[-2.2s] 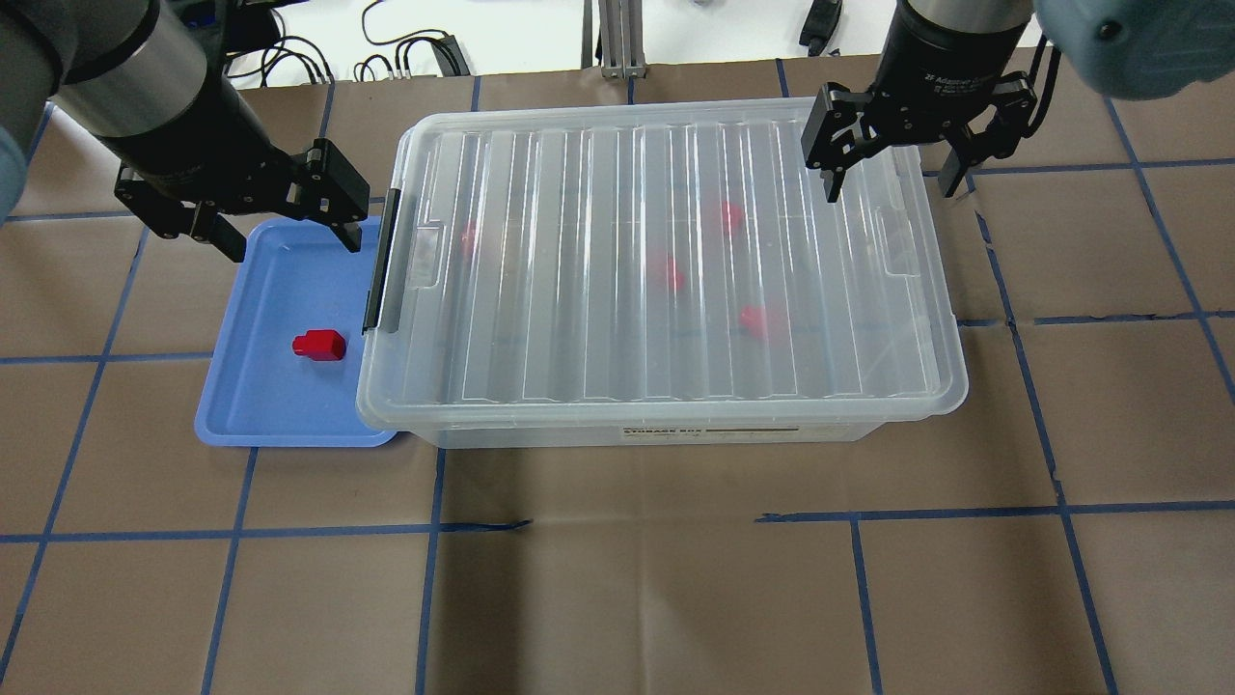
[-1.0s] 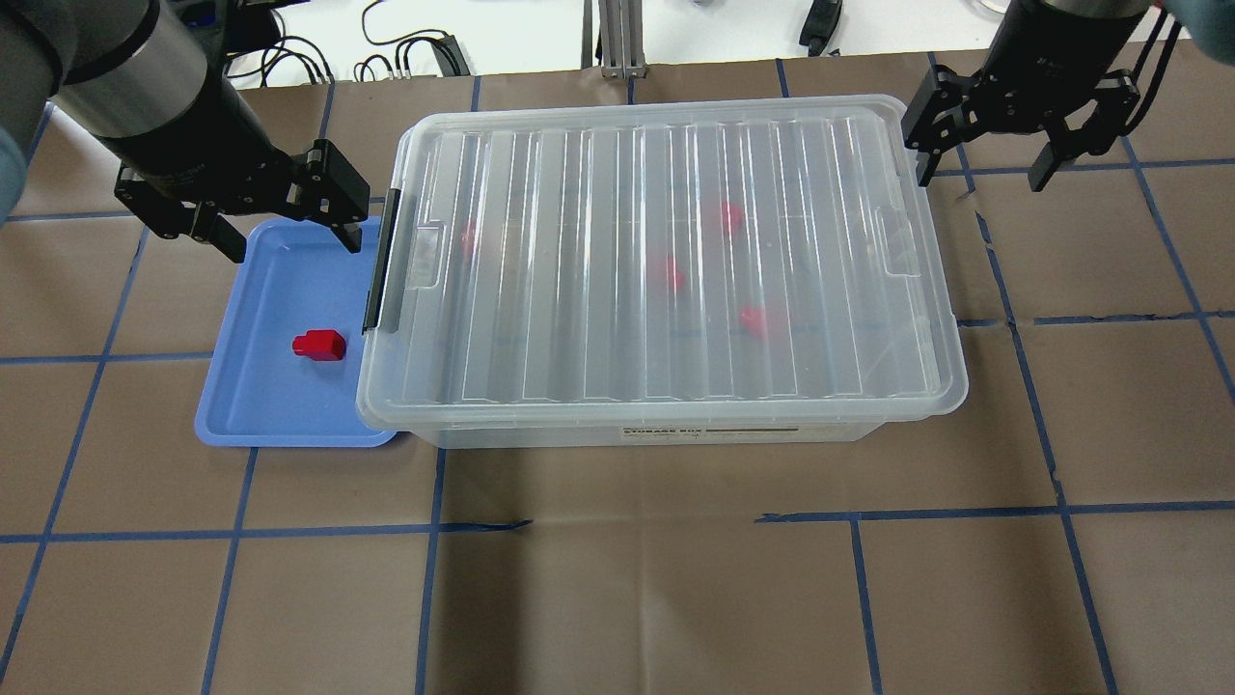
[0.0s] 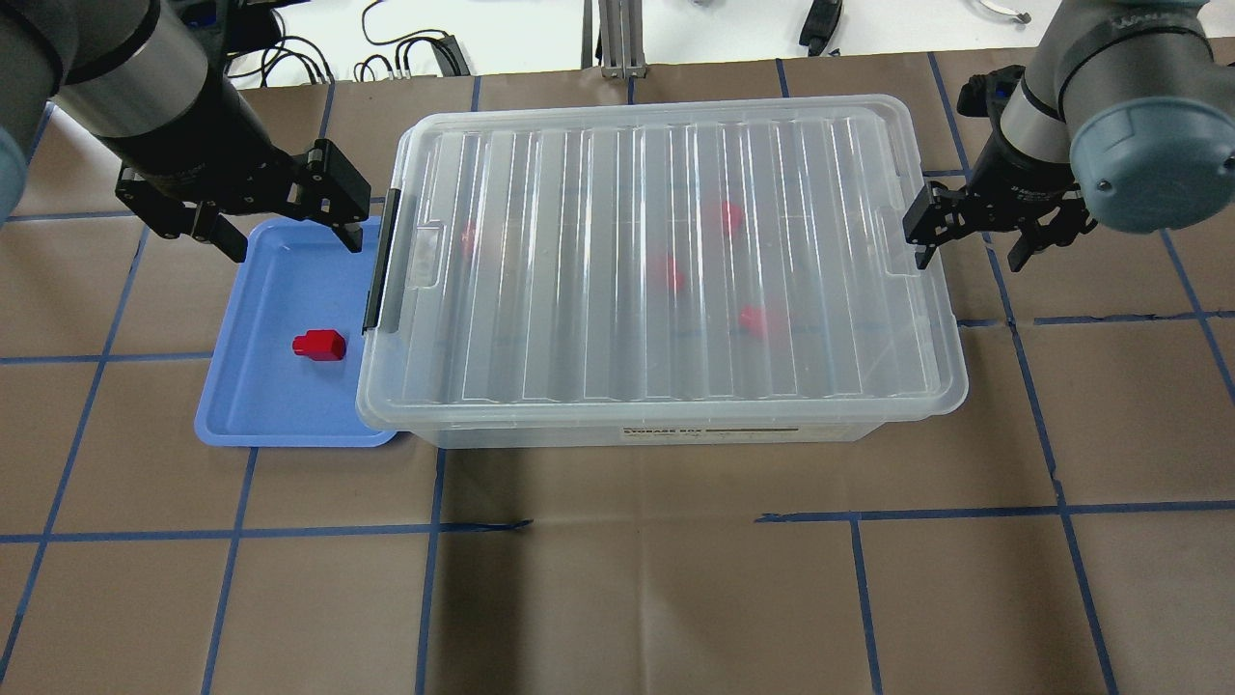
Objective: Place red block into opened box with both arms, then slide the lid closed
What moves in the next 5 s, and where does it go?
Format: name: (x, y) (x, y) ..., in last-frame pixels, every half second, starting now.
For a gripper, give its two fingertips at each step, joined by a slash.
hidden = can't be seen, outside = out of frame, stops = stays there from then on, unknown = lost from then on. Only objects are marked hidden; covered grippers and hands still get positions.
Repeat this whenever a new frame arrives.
clear plastic lid: (660, 257) (665, 255) (692, 253) (737, 252) (778, 251) (805, 252) (833, 252) (851, 253) stops
robot's left gripper: (250, 253)/(355, 243) (250, 253)/(355, 243) (249, 253)/(354, 242) (250, 253)/(355, 243) (247, 248)/(349, 249) (229, 233)/(303, 275) (236, 204)/(263, 268) (276, 215)/(270, 279) (295, 255)/(283, 314) (309, 296)/(299, 353) (326, 322)/(318, 369)
robot's right gripper: (924, 260)/(1010, 263) (924, 268)/(1008, 269) (953, 260)/(1036, 255) (998, 264)/(1083, 259) (1039, 266)/(1126, 263) (1077, 270)/(1166, 267) (1116, 274)/(1208, 270) (1140, 257)/outside (1113, 233)/(1226, 237) (970, 198)/(1087, 209) (867, 211)/(983, 223)

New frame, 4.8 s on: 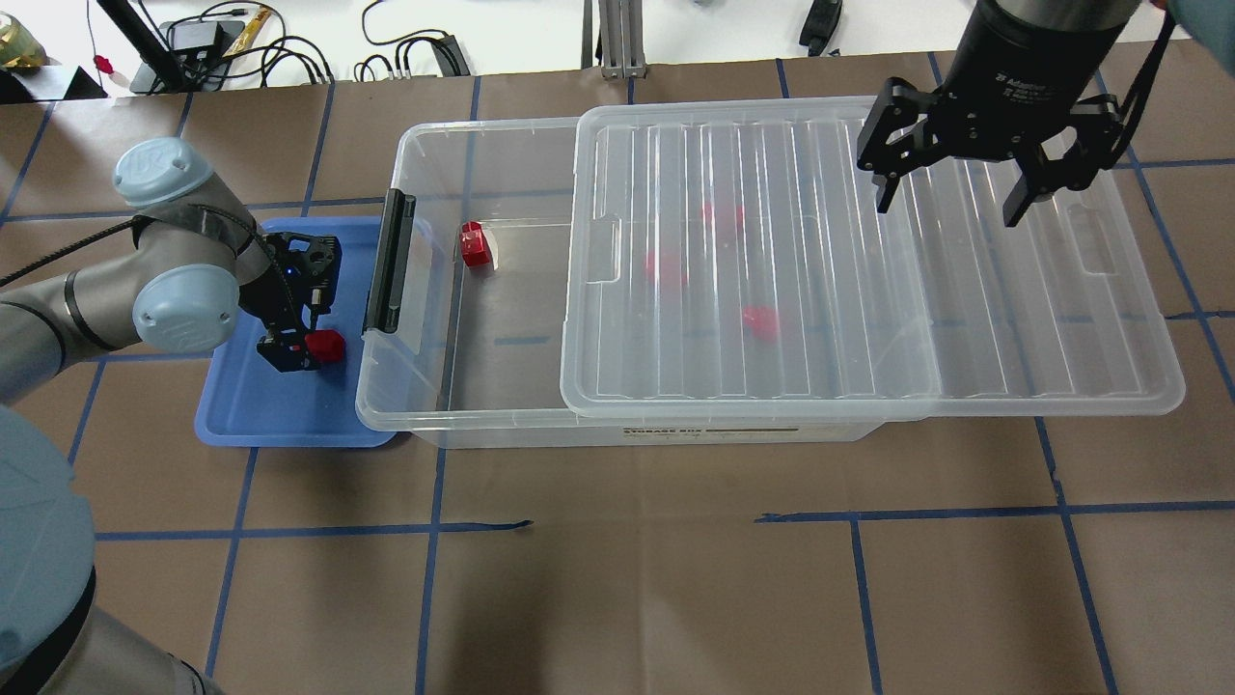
red block: (320, 346) (316, 338) (289, 304) (331, 271) (427, 263) (485, 285) (509, 317) stops
robot's left gripper: (322, 314)/(314, 366) (325, 332)/(320, 360) (295, 303)/(291, 326) (319, 264)/(316, 290) (429, 257)/(429, 282) (494, 280)/(493, 303) (513, 309)/(512, 331) (508, 288)/(506, 338) (475, 233)/(473, 297) (425, 212)/(439, 283) (355, 205)/(428, 251)
robot's right gripper: (888, 205)/(1004, 218) (850, 209)/(963, 219) (843, 198)/(951, 206) (842, 200)/(950, 208) (843, 198)/(951, 207) (843, 199)/(951, 208) (844, 199)/(952, 208) (844, 199)/(952, 209) (854, 195)/(962, 204) (971, 180)/(1084, 184) (1168, 201)/outside

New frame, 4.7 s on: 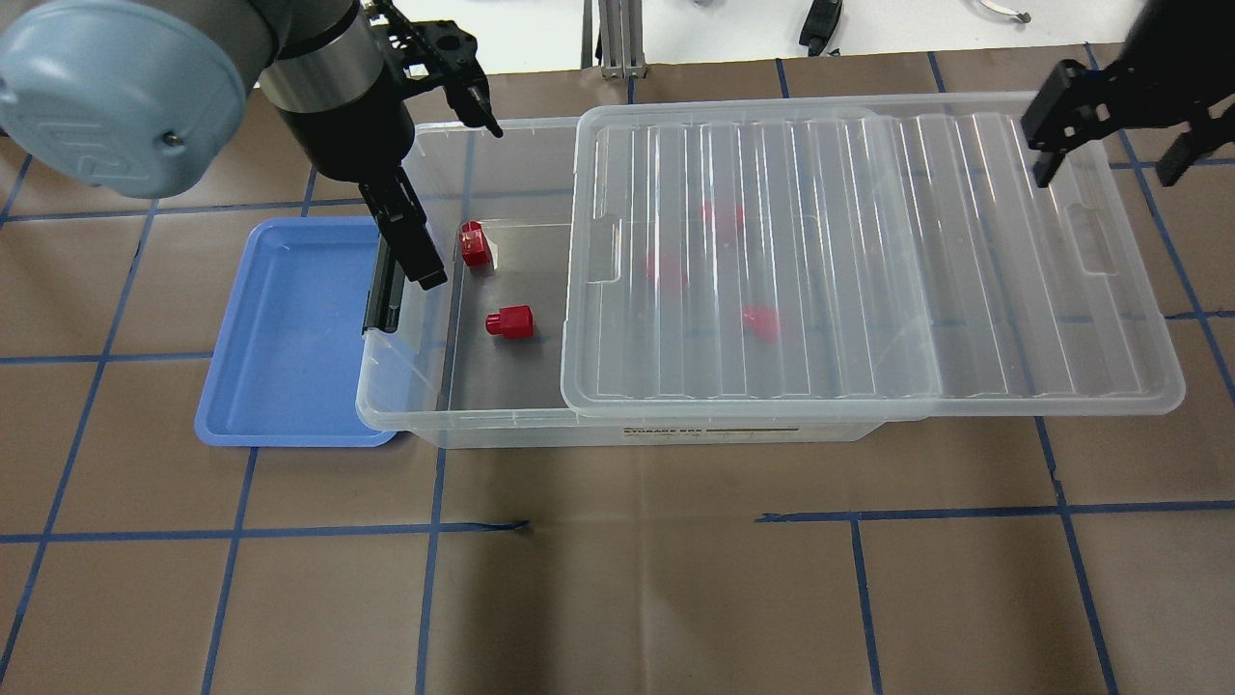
clear plastic lid: (851, 253) (851, 253) (851, 253) (851, 253) (851, 253) (834, 251) (802, 250) (765, 250) (738, 252) (716, 253) (699, 253)
robot's left gripper: (403, 211)/(435, 279) (338, 203)/(426, 233) (315, 204)/(417, 200) (314, 206)/(416, 200) (314, 206)/(416, 200) (313, 205)/(415, 200) (311, 205)/(414, 199) (306, 204)/(409, 198) stops
robot's right gripper: (1042, 180)/(1157, 179) (1205, 217)/outside (1233, 270)/outside (1204, 298)/outside (1165, 304)/outside (1138, 298)/(1229, 312) (1107, 291)/(1197, 303) (1063, 287)/(1154, 300) (1031, 300)/(1121, 317) (1003, 303)/(1092, 323) (981, 302)/(1069, 323)

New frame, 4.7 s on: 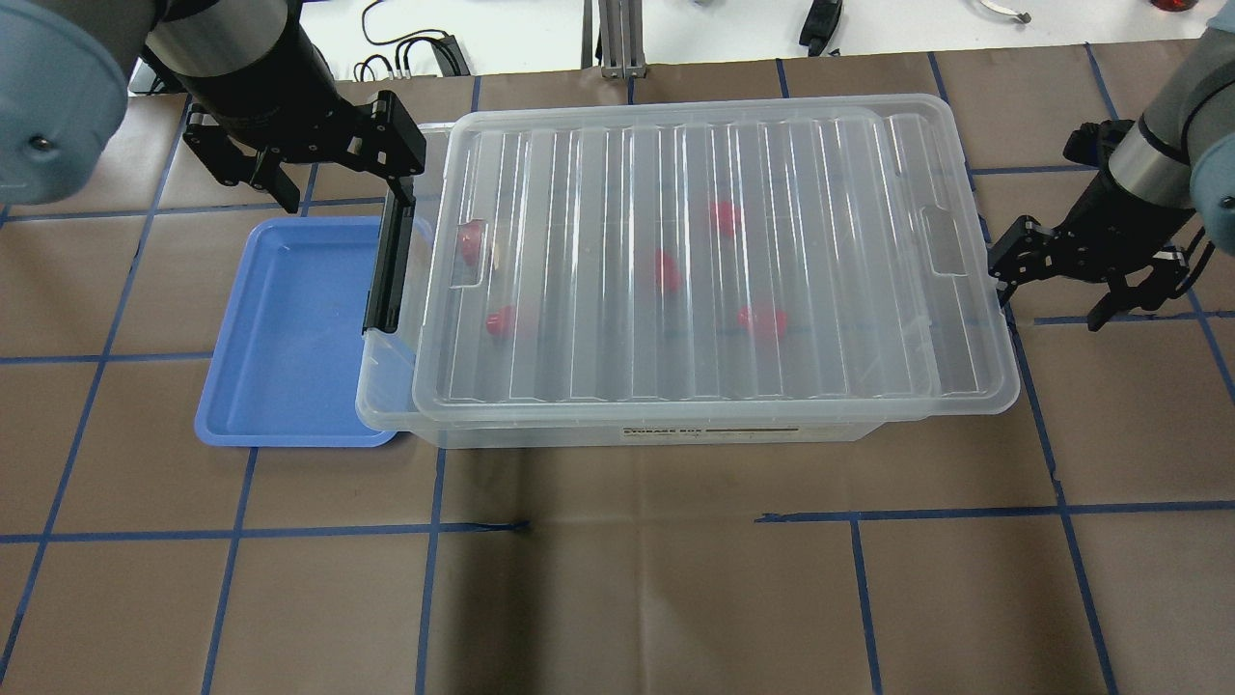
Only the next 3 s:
clear plastic lid: (708, 253) (695, 254) (682, 254) stops
robot's right gripper: (999, 303)/(1087, 323) (970, 302)/(1057, 323) (964, 296)/(1052, 316) (975, 222)/(1072, 238) (903, 183)/(1012, 195) (858, 203)/(969, 210) (855, 206)/(965, 211)

